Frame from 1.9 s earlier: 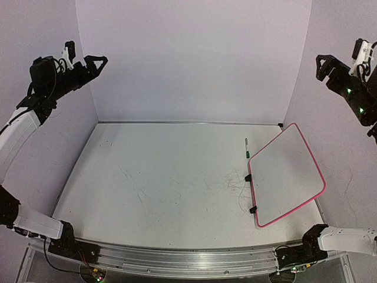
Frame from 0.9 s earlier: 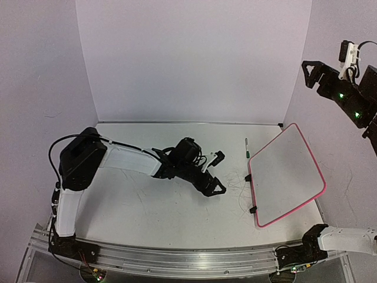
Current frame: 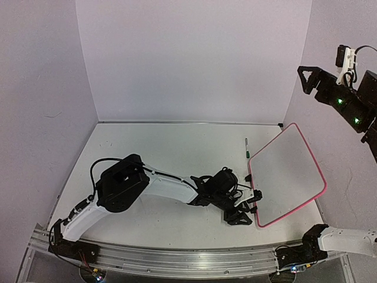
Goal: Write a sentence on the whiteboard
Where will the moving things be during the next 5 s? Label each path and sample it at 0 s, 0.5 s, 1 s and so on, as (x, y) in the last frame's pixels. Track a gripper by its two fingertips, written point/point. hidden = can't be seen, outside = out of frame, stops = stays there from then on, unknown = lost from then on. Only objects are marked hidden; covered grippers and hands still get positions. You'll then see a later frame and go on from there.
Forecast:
pink-framed whiteboard: (284, 177) (285, 177) (285, 176) (271, 173) (240, 165) (190, 150) (180, 147) stops
left gripper: (251, 223)/(250, 220) (256, 213)/(255, 208) (255, 211)/(254, 207) (241, 210)/(240, 207) (221, 204)/(219, 201) (194, 192)/(190, 190) (193, 191)/(184, 188) (175, 178)/(173, 174) (147, 153)/(138, 151) (126, 131)/(103, 132) (123, 128)/(100, 129)
right gripper: (299, 67)/(297, 70) (300, 66)/(299, 69) (296, 66)/(295, 69) (293, 67)/(292, 70) (286, 70)/(285, 73) (274, 78)/(273, 81) (252, 102)/(253, 102) (217, 137)/(219, 134) (186, 170)/(191, 165) (172, 189)/(180, 184) (180, 190)/(185, 187)

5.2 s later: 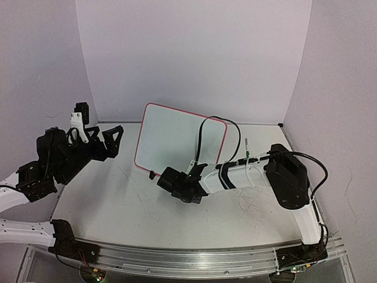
pink-framed whiteboard: (180, 147) (181, 147) (183, 152) (187, 159) (187, 159) (187, 159) (190, 158) stops
left gripper: (121, 127)/(98, 128) (130, 130)/(105, 129) (143, 137)/(119, 135) (142, 142)/(123, 144) (145, 156)/(135, 156) (149, 169)/(147, 167) (155, 174)/(153, 171) (159, 175)/(158, 172) (156, 169)/(155, 167) (150, 161)/(149, 159) (149, 154)/(147, 151)
right gripper: (183, 190)/(187, 188) (187, 188)/(191, 187) (203, 189)/(207, 189) (217, 187)/(222, 186) (223, 172)/(228, 171) (229, 157)/(234, 155) (242, 140)/(246, 140) (250, 134)/(256, 133) (245, 138)/(253, 138) (244, 145)/(250, 145) (251, 146)/(255, 146)

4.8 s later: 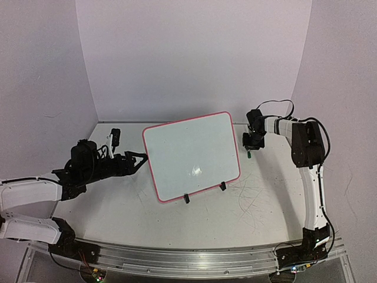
white marker pen: (248, 147) (259, 145) (252, 126) (229, 128) (216, 127) (209, 130) (206, 134) (206, 135) (205, 137) (204, 139) (203, 142)
green marker cap: (249, 154) (260, 152) (251, 143) (228, 147) (213, 148) (202, 149) (197, 151) (196, 153) (195, 155) (194, 156) (193, 158)
left gripper: (148, 158)/(147, 156) (150, 149)/(148, 146) (189, 146)/(188, 143) (214, 151)/(213, 148) (218, 151)/(217, 148) (207, 152)/(206, 150) (201, 155)/(200, 153) (200, 157)/(199, 154) (200, 158)/(198, 156) (198, 160)/(197, 157) (197, 162)/(196, 159)
right gripper: (246, 147)/(250, 147) (257, 144)/(261, 144) (249, 129)/(251, 127) (226, 132)/(227, 130) (214, 131)/(215, 129) (211, 133)/(212, 131) (202, 143)/(204, 141) (198, 147)/(200, 144) (195, 149)/(197, 146) (197, 145)/(198, 143) (197, 145)/(199, 143)

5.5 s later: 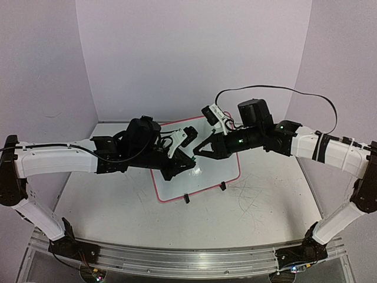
white marker pen: (202, 146) (201, 147) (201, 149) (200, 150) (199, 150) (249, 117) (282, 100) (282, 107) (284, 108) stops
green marker cap: (191, 161) (190, 163) (189, 164) (188, 166) (187, 166) (178, 167) (172, 168) hidden hidden hidden (124, 192)
left gripper: (196, 165)/(194, 163) (194, 167)/(193, 164) (193, 169)/(192, 166) (192, 170)/(191, 167) (191, 170)/(190, 167) (181, 171)/(180, 169) (150, 172)/(148, 170) (119, 178)/(117, 175) (123, 189)/(120, 187) (126, 192)/(123, 189) (129, 185)/(127, 177)
right gripper: (193, 152)/(195, 150) (193, 155)/(194, 152) (192, 157)/(193, 155) (191, 159)/(192, 157) (190, 159)/(191, 157) (239, 123)/(241, 120) (271, 103)/(273, 100) (271, 109)/(273, 107) (273, 111)/(275, 108) stops

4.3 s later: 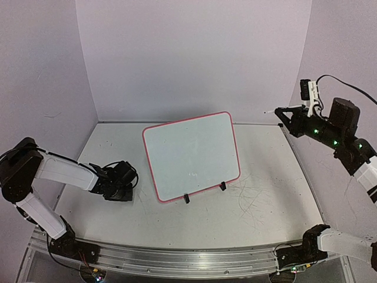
white marker pen: (285, 109) (284, 109) (283, 110) (282, 111) (282, 114) (275, 117) (251, 118) (225, 122) (210, 121) (200, 121) (190, 124)
left gripper: (125, 195)/(122, 194) (128, 188)/(125, 182) (128, 174)/(126, 165) (127, 151)/(119, 145) (135, 150)/(122, 145) (142, 153)/(126, 148) (144, 153)/(127, 149) (148, 156)/(130, 151) (151, 160)/(134, 154) (153, 161)/(140, 156) (154, 160)/(146, 157)
right gripper: (274, 111)/(276, 109) (274, 112)/(275, 109) (273, 112)/(274, 110) (273, 113)/(274, 111) (273, 116)/(274, 114) (266, 121)/(268, 118) (241, 122)/(243, 120) (216, 126)/(217, 124) (201, 125)/(203, 123) (191, 126)/(193, 123) (181, 128)/(183, 126)

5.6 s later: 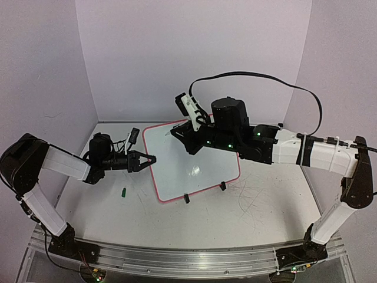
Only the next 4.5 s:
white marker pen: (178, 126) (176, 127) (174, 128) (172, 130) (167, 129) (164, 129) (164, 129) (164, 133) stops
right gripper: (170, 131)/(172, 129) (168, 133)/(170, 131) (165, 134)/(167, 132) (163, 136)/(165, 134) (158, 136)/(160, 133) (155, 135)/(157, 133) (154, 136)/(156, 134) (155, 140)/(157, 137) stops

